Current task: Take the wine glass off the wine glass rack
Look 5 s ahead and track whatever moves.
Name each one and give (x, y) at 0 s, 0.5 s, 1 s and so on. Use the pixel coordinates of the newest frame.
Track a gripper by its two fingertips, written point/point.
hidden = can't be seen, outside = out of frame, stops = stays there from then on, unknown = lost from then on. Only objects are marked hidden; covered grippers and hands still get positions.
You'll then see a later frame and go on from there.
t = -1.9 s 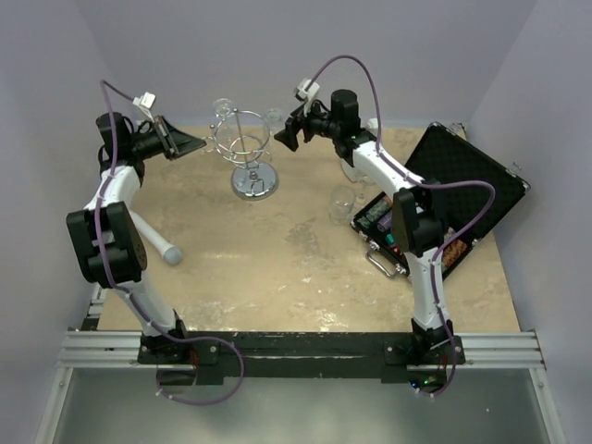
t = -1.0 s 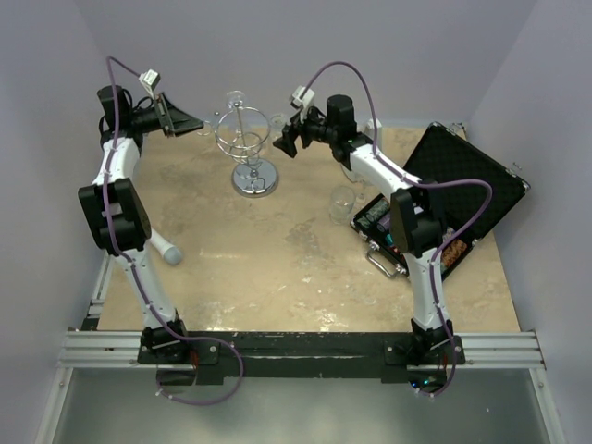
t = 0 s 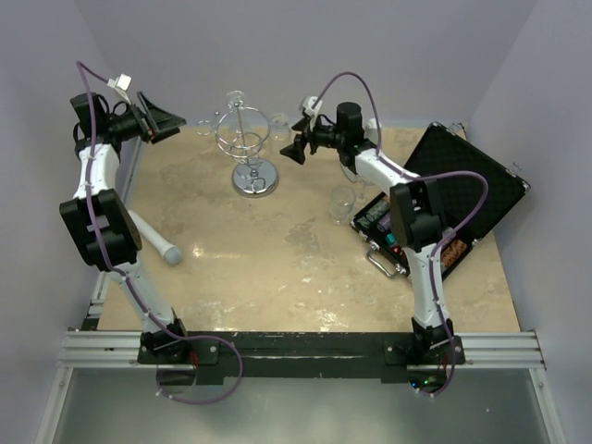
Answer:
clear wine glass: (280, 137) (280, 137) (280, 136) (280, 135) (281, 134) (281, 131) (283, 127) (287, 125) (290, 122) (302, 112) (337, 77)
robot's left gripper: (179, 129)/(185, 120) (177, 125)/(184, 118) (177, 124)/(183, 118) (176, 123)/(183, 117) (177, 123)/(184, 118) (177, 123)/(184, 118) (178, 123)/(184, 118) (179, 125)/(185, 120) (180, 126)/(185, 120) (177, 125)/(186, 121) (163, 99)/(191, 117)
robot's right gripper: (280, 152)/(291, 129) (274, 151)/(284, 131) (274, 147)/(283, 131) (274, 146)/(284, 130) (275, 143)/(286, 128) (276, 140)/(288, 125) (276, 135)/(289, 121) (278, 131)/(293, 120) (282, 126)/(299, 118) (292, 120)/(311, 116) (324, 80)/(344, 78)

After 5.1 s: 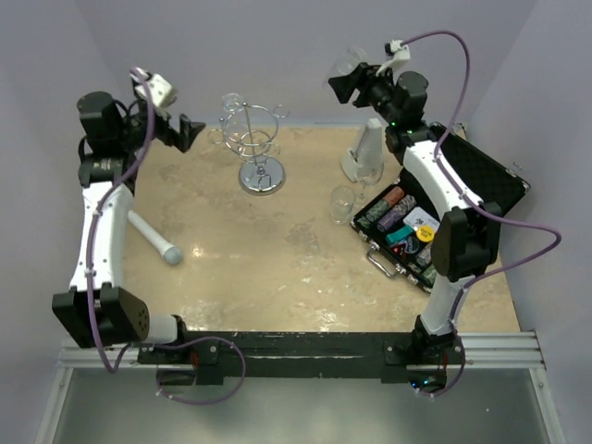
clear wine glass: (343, 71) (317, 111) (317, 114) (311, 112) (312, 112) (310, 112) (309, 112) (308, 110) (308, 113) (305, 101) (264, 52)
robot's left gripper: (175, 98)/(203, 122) (222, 128)/(245, 161) (258, 134)/(275, 160) (269, 114)/(288, 141) (277, 105)/(295, 130) (269, 109)/(286, 135) (283, 114)/(296, 140) (292, 115)/(297, 123) (292, 113)/(292, 114) (288, 101)/(288, 101) (262, 54)/(263, 54)
robot's right gripper: (329, 81)/(348, 79) (310, 121)/(323, 114) (311, 122)/(322, 120) (306, 117)/(313, 119) (306, 118)/(312, 120) (305, 118)/(311, 120) (304, 118)/(310, 119) (300, 118)/(306, 119) (299, 117)/(306, 121) (300, 115)/(308, 115) (308, 111)/(318, 108)

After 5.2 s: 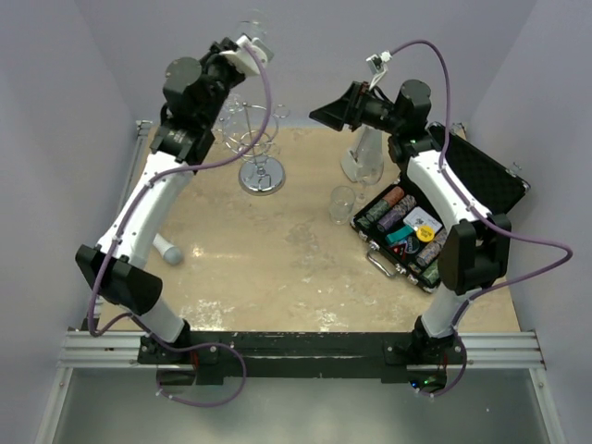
clear wine glass: (248, 33) hidden (168, 172) (165, 195) (148, 199) (144, 201) stops
robot's left gripper: (228, 41)/(228, 41) (157, 101)/(157, 101) (161, 181)/(161, 181) (152, 191)/(153, 191) (134, 199)/(135, 199) (133, 199)/(135, 199) (125, 187)/(136, 191) (115, 143)/(134, 148) (185, 124)/(199, 129) (200, 117)/(214, 121) (214, 135)/(226, 139)
robot's right gripper: (311, 114)/(322, 111) (312, 120)/(326, 116) (314, 125)/(329, 120) (315, 128)/(330, 123) (315, 128)/(330, 122) (316, 129)/(331, 124) (316, 129)/(331, 124) (307, 119)/(331, 106) (265, 153)/(286, 132) (263, 151)/(287, 130) (267, 148)/(293, 128)

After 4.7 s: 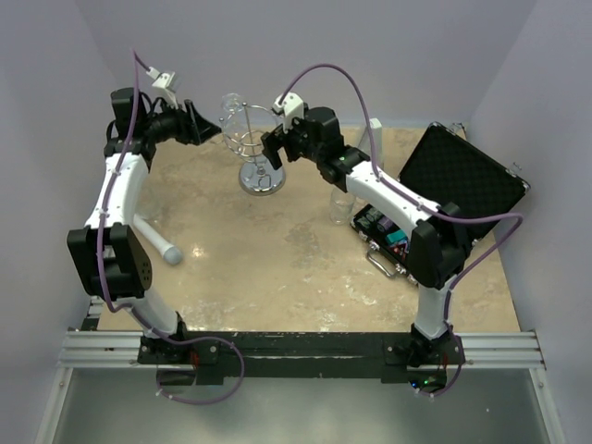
clear wine glass: (237, 117) (234, 119) (224, 125) (220, 127) stops
robot's left gripper: (208, 124)/(220, 128) (216, 140)/(228, 143) (224, 143)/(234, 146) (220, 142)/(233, 146) (162, 127)/(182, 134) (180, 121)/(196, 135) (199, 123)/(211, 134) (210, 116)/(220, 127) (219, 117)/(225, 124) (224, 120)/(226, 122) (223, 119)/(225, 121)
robot's right gripper: (264, 151)/(289, 131) (271, 146)/(297, 127) (277, 124)/(304, 107) (278, 120)/(305, 102) (279, 119)/(307, 101) (291, 99)/(322, 79) (322, 106)/(354, 89) (325, 111)/(356, 93) stops

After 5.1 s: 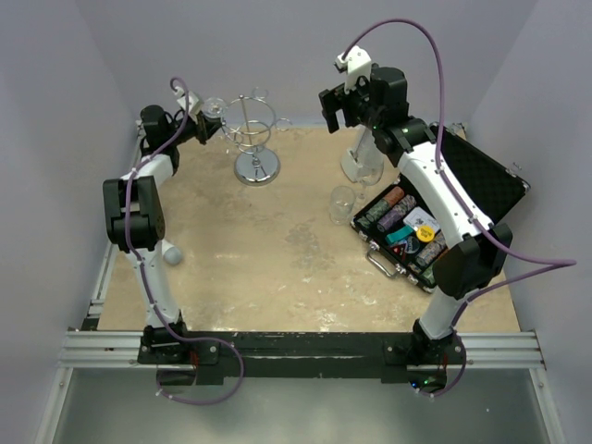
clear wine glass: (219, 127) (217, 125) (213, 122) (204, 121) (189, 118) (174, 115) (197, 172) (207, 203) (214, 224) stops
robot's left gripper: (224, 119)/(225, 120) (222, 116)/(223, 117) (215, 113)/(216, 114) (208, 112)/(209, 114) (195, 110)/(197, 111) (176, 102)/(177, 103) (202, 161)/(203, 161) (214, 190)/(214, 189) (220, 205)/(219, 204) stops
robot's right gripper: (324, 112)/(355, 94) (324, 111)/(355, 93) (323, 110)/(354, 93) (323, 111)/(354, 93) (320, 112)/(351, 94) (315, 107)/(343, 82) (284, 171)/(291, 130) (276, 211)/(261, 184) (248, 232)/(230, 216) (234, 240)/(215, 227) (230, 243)/(209, 230)

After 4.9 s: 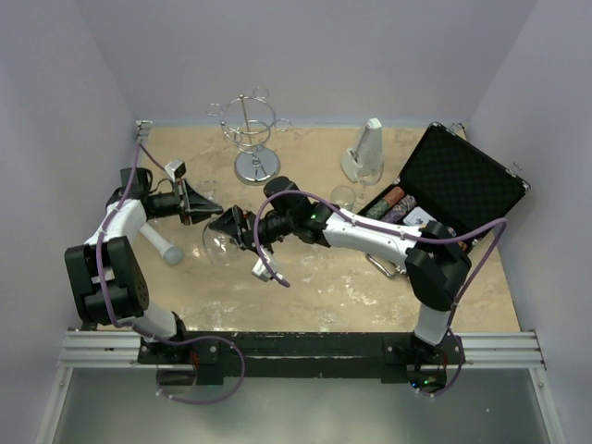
clear wine glass: (216, 228) (217, 228) (222, 230) (224, 229) (225, 229) (226, 229) (227, 228) (230, 227) (243, 224) (284, 194) (307, 203)
robot's left gripper: (222, 209)/(222, 207) (224, 210)/(223, 208) (228, 214)/(228, 212) (228, 213)/(228, 211) (230, 213)/(230, 212) (234, 211)/(234, 210) (236, 211)/(236, 210) (236, 214)/(236, 206) (218, 217)/(218, 208) (207, 210)/(212, 205) (194, 221)/(203, 218)
robot's right gripper: (230, 243)/(209, 230) (230, 246)/(209, 233) (228, 249)/(209, 237) (229, 250)/(211, 238) (231, 252)/(211, 240) (231, 252)/(212, 240) (228, 250)/(212, 240) (232, 247)/(214, 235) (240, 234)/(228, 206) (276, 206)/(279, 174) (297, 213)/(303, 182)

